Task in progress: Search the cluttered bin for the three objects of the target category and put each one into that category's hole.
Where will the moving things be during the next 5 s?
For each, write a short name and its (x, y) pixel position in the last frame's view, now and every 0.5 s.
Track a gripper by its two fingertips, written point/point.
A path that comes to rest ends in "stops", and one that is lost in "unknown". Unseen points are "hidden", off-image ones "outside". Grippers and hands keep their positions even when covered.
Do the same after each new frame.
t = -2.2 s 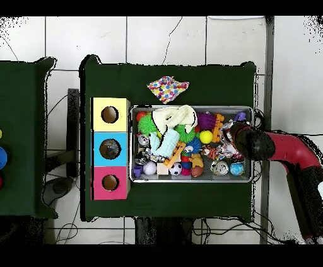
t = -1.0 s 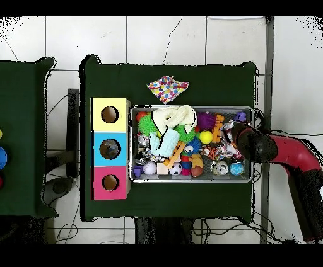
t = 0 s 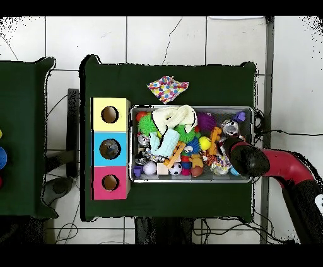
crushed clear plastic bottle: hidden hidden hidden hidden (228, 150) (228, 150) (228, 150) (228, 150) (227, 149) (227, 146) (227, 143)
gripper: (219, 139)/(227, 134) (217, 143)/(224, 139) (221, 142)/(221, 142) (220, 143)/(220, 143) (227, 149)/(227, 149) (229, 155)/(238, 149) (230, 155)/(238, 150) (226, 161)/(234, 156) (219, 161)/(227, 156) (221, 158)/(228, 152) (223, 155)/(230, 148)

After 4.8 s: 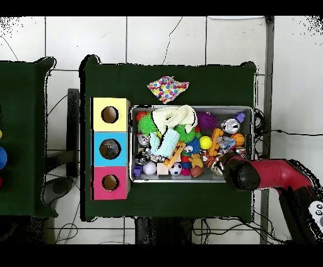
gripper: (223, 156)/(230, 150) (223, 153)/(230, 146) (229, 144)/(236, 137) (229, 138)/(236, 131) (222, 137)/(230, 130) (216, 135)/(223, 128) (219, 130)/(226, 122) (225, 126)/(232, 118) (226, 125)/(234, 118) (228, 128)/(234, 121) (231, 137)/(237, 130)

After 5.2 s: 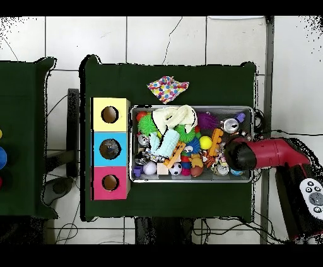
gripper: (234, 140)/(241, 133) (240, 141)/(247, 134) (241, 140)/(249, 133) (234, 139)/(241, 132) (224, 143)/(231, 136) (218, 139)/(224, 131) (218, 138)/(222, 128) (218, 137)/(221, 128) (218, 136)/(221, 127) (218, 132)/(221, 122) (218, 127)/(220, 117)

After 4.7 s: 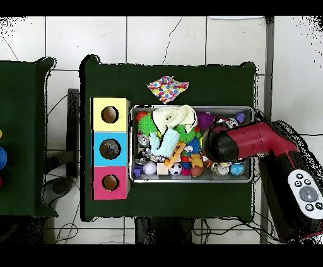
gripper: (217, 129)/(220, 119) (219, 127)/(222, 117) (227, 129)/(229, 119) (234, 130)/(236, 120) (237, 133)/(240, 123) (237, 138)/(239, 129) (229, 146)/(231, 137) (223, 150)/(224, 140) (223, 151)/(223, 142) (226, 150)/(227, 141) (227, 150)/(228, 141)

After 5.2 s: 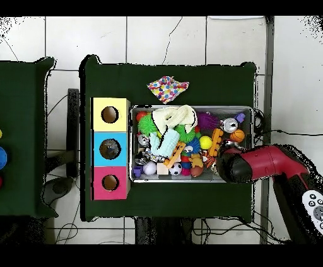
small orange basketball: (237, 136) (237, 136) (237, 136) (238, 134) (238, 132) (238, 131) (238, 130) stops
crumpled patterned wrapper: (222, 162) (222, 162) (222, 160) (224, 156) (225, 153) stops
gripper: (226, 151)/(227, 141) (225, 151)/(226, 142) (224, 146)/(225, 137) (226, 142)/(228, 134) (228, 140)/(229, 131) (229, 136)/(229, 134) (229, 136)/(230, 133) (234, 131)/(234, 129) (229, 136)/(230, 133) (213, 153)/(214, 150) (206, 166)/(207, 162)

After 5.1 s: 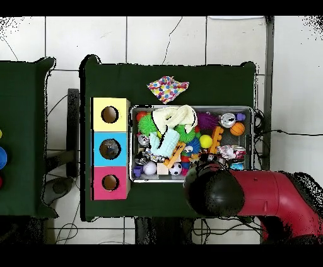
gripper: (206, 166)/(207, 163) (199, 170)/(200, 167) (174, 166)/(175, 163) (146, 174)/(148, 172) (154, 173)/(156, 171) (160, 175)/(163, 173) (149, 176)/(152, 173) (141, 176)/(144, 174) (131, 177)/(133, 175) (117, 172)/(120, 170) (117, 164)/(119, 162)

